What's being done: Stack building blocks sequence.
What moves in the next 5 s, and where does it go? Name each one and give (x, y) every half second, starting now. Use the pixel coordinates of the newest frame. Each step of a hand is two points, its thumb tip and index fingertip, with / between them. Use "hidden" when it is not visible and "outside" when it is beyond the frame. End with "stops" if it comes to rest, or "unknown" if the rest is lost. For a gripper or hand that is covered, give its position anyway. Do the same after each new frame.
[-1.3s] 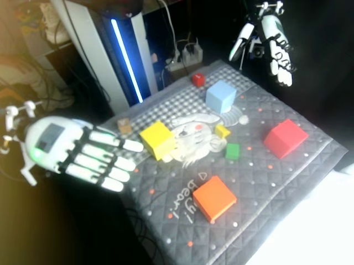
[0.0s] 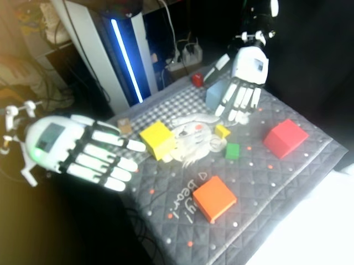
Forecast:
light blue cube: (221, 97) (228, 96) (262, 91) (289, 108) (296, 118) (297, 121) (297, 124) stops
left robot hand: (119, 131)/(145, 148) (119, 133)/(144, 149) (120, 134)/(145, 149) (120, 135)/(145, 150) (120, 135)/(146, 151) (121, 135)/(146, 151) (121, 135)/(146, 151) (123, 134)/(148, 150) (135, 128)/(162, 138) (154, 118)/(189, 118) (156, 124)/(192, 128)
right robot hand: (204, 81)/(217, 116) (214, 86)/(223, 113) (245, 86)/(265, 109) (269, 104)/(298, 129) (275, 113)/(304, 139) (275, 116)/(304, 142) (272, 117)/(314, 148) (267, 111)/(325, 142) (250, 77)/(320, 91) (231, 62)/(281, 67) (233, 66)/(280, 72)

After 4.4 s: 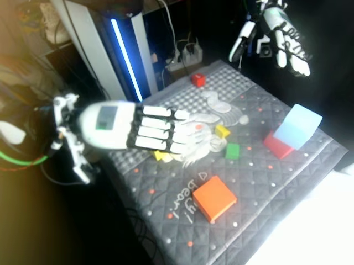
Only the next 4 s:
large yellow cube: (158, 140) (158, 140) (162, 141) (169, 142) hidden hidden hidden hidden (220, 191)
left robot hand: (154, 117)/(189, 116) (156, 123)/(192, 126) (158, 125)/(190, 130) (159, 125)/(185, 131) (177, 142)/(208, 154) (195, 160)/(231, 176) (209, 174)/(250, 193) (209, 174)/(257, 192) (213, 164)/(277, 175)
right robot hand: (231, 61)/(282, 66) (232, 65)/(280, 71) (233, 67)/(279, 74) (233, 68)/(277, 77) (231, 68)/(274, 79) (228, 68)/(271, 81) stops

